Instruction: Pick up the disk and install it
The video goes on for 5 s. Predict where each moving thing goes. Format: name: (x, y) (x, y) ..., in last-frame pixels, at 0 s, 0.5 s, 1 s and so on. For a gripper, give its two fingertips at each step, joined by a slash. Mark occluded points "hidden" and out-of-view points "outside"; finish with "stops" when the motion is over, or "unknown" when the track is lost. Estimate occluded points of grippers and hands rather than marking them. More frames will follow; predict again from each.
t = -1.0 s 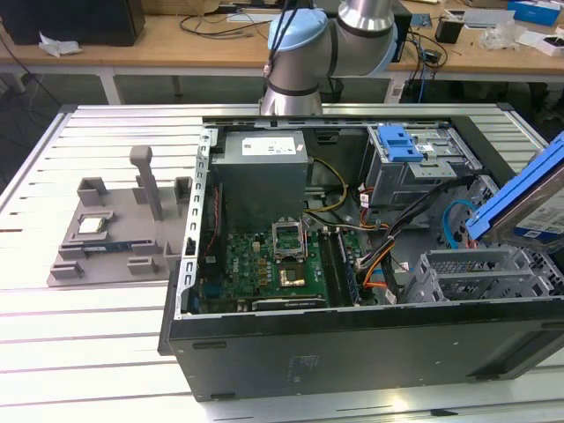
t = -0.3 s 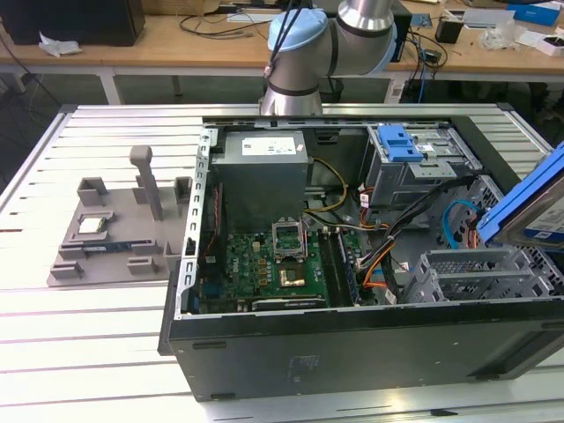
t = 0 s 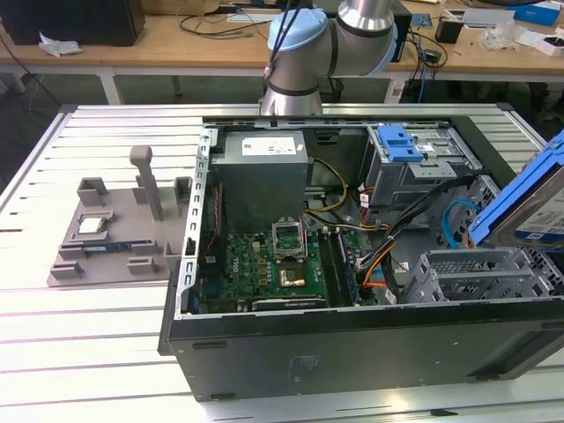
hard disk in blue caddy: (559, 185) (554, 185) (544, 187) (538, 191) (535, 197) (531, 202) (526, 207) (520, 213) (514, 218) (508, 224) (503, 229)
black robot gripper: outside outside (554, 180)/(545, 165) (552, 184)/(542, 169) (547, 191)/(537, 176) (541, 196)/(532, 181) (535, 203)/(525, 188) (528, 209)/(519, 194) (521, 217)/(512, 202) (515, 224)/(505, 209) (510, 230)/(500, 215)

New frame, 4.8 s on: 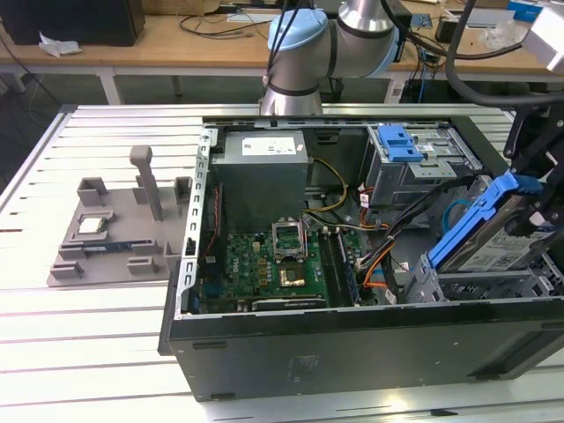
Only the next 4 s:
hard disk in blue caddy: (505, 227) (501, 231) (478, 257) (457, 280) stops
black robot gripper: (511, 228)/(501, 213) (508, 232)/(498, 217) (508, 237)/(485, 221) (505, 235)/(481, 224) (498, 228)/(493, 223) (497, 232)/(492, 226) (497, 235)/(491, 230) (496, 239)/(491, 234) (495, 242)/(490, 237)

